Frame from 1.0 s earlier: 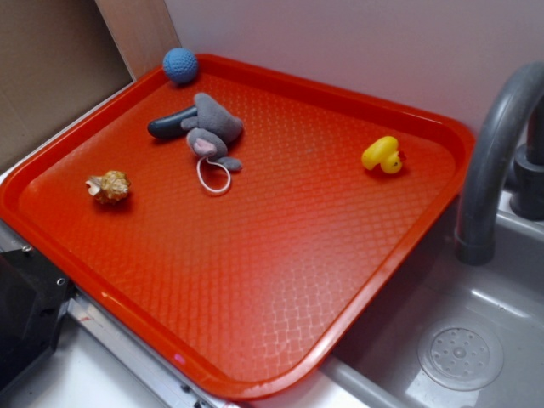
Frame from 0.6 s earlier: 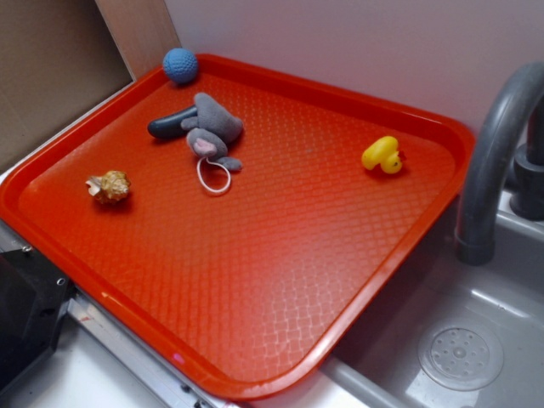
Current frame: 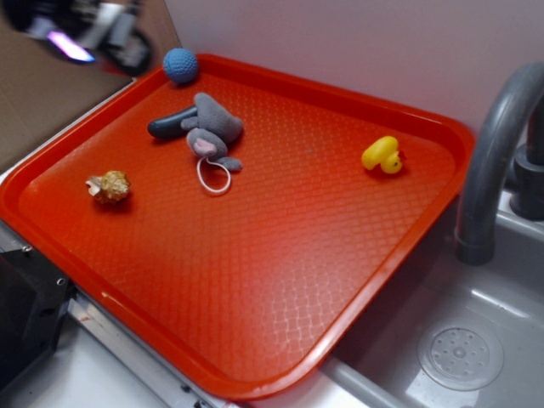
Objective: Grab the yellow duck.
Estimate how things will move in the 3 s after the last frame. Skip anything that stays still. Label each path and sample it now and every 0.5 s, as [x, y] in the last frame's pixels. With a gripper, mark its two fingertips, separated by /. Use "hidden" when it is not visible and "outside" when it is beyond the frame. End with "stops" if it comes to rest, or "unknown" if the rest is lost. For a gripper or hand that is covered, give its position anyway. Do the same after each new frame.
yellow rubber duck: [383, 155] [383, 155] [383, 155] [383, 154] [380, 153] [280, 94] [193, 31]
robot's right gripper: [109, 53]/[152, 62] [289, 88]/[341, 103] [377, 131]/[430, 156] [394, 154]/[442, 183] [388, 155]/[424, 177] [289, 86]/[328, 106] [124, 0]/[166, 9]

